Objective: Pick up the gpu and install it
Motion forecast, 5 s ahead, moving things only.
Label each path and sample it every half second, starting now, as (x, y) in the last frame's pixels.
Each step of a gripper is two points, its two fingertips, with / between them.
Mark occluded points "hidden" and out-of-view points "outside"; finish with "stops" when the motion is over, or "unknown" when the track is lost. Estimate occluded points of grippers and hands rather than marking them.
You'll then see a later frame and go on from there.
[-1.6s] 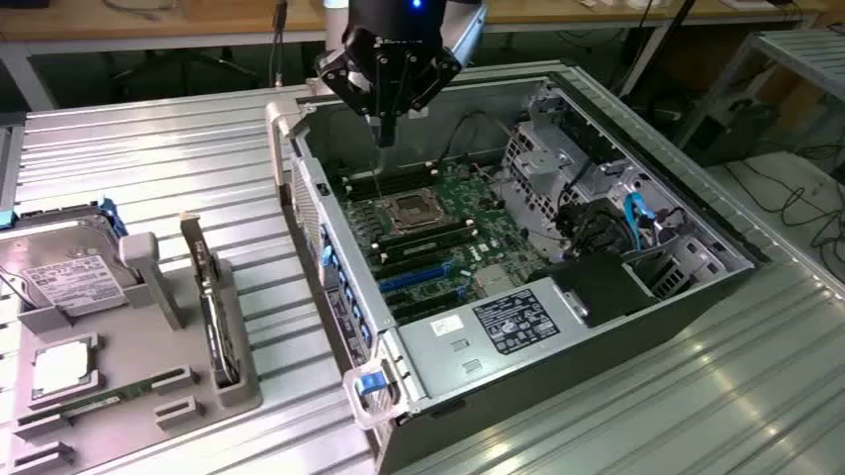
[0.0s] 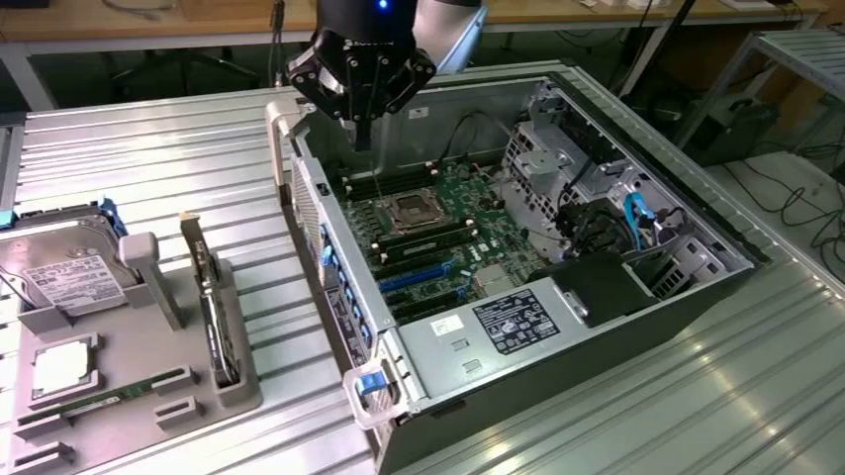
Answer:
gripper: (361, 145)/(360, 145) (353, 146)/(353, 146) (346, 147)/(346, 147) (338, 149)/(338, 149) (332, 150)/(331, 150) (325, 151)/(324, 151) (318, 152)/(318, 152) (312, 154)/(311, 154) (304, 155)/(303, 155) (298, 156)/(297, 156) (291, 157)/(290, 158)

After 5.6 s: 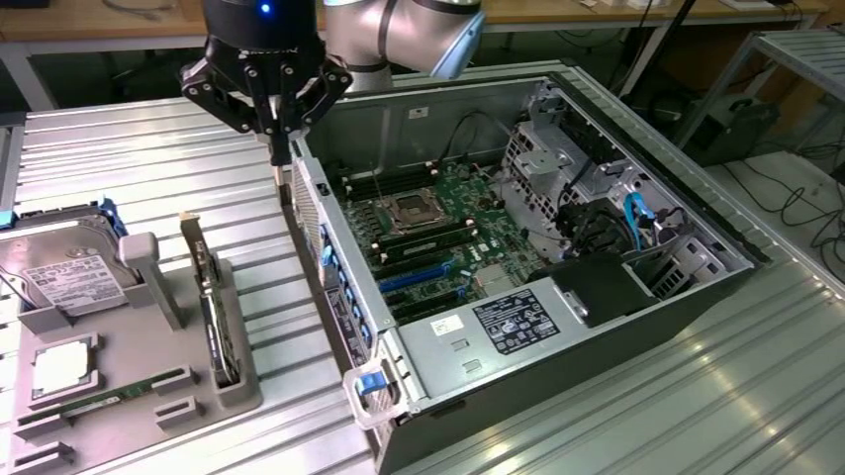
gripper: (282, 159)/(281, 160) (275, 161)/(274, 161) (267, 163)/(266, 163) (260, 164)/(259, 164) (253, 166)/(252, 166) (245, 167)/(245, 167) (238, 169)/(237, 169) (230, 171)/(229, 171) (221, 173)/(221, 173) (213, 175)/(213, 175) (202, 178)/(201, 178)

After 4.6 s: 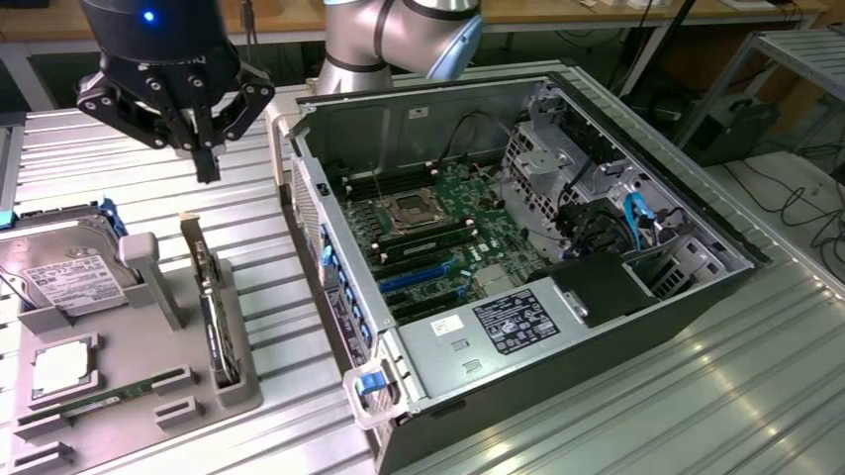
gripper: (212, 175)/(211, 176) (200, 178)/(199, 178) (190, 180)/(190, 181) (181, 183)/(180, 183) (170, 186)/(169, 186) (158, 189)/(157, 189) (147, 191)/(146, 192) (136, 194)/(135, 194) (124, 197)/(123, 197) (112, 200)/(111, 200) (101, 203)/(100, 203)

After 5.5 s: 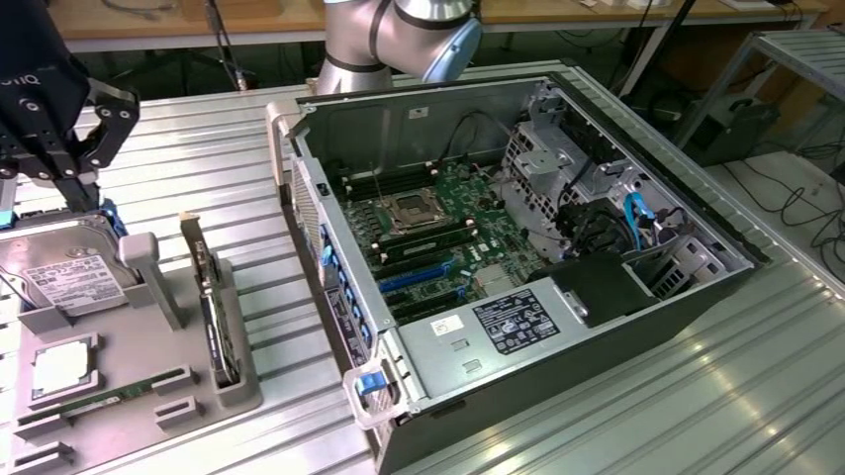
gripper: (89, 205)/(88, 205) (75, 209)/(74, 209) (74, 215)/(74, 216) (78, 232)/(77, 232) (92, 238)/(91, 238) (102, 248)/(101, 249) (121, 252)/(120, 252) (131, 253)/(130, 253) (144, 254)/(143, 255) (169, 258)/(168, 258) (171, 261)/(170, 261)

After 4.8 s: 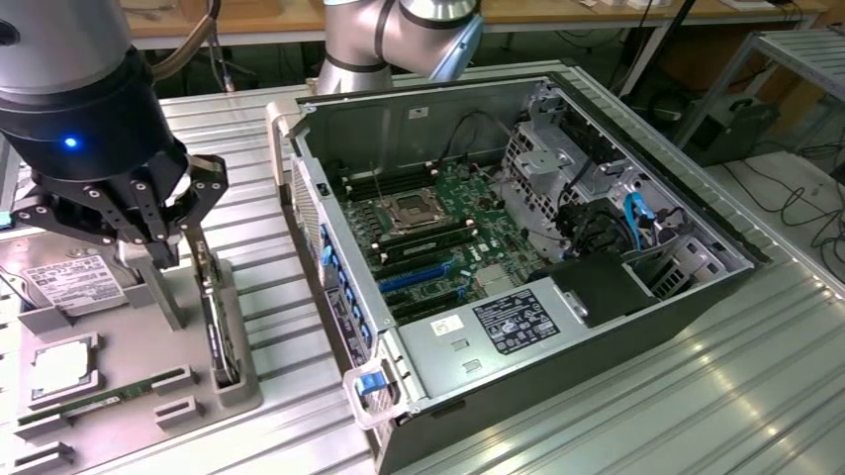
gripper: (171, 261)/(170, 261) (171, 261)/(170, 261) (171, 261)/(170, 261) (174, 260)/(166, 262) (193, 255)/(146, 265) (209, 255)/(135, 271) (210, 257)/(136, 273) (210, 259)/(138, 275) stops

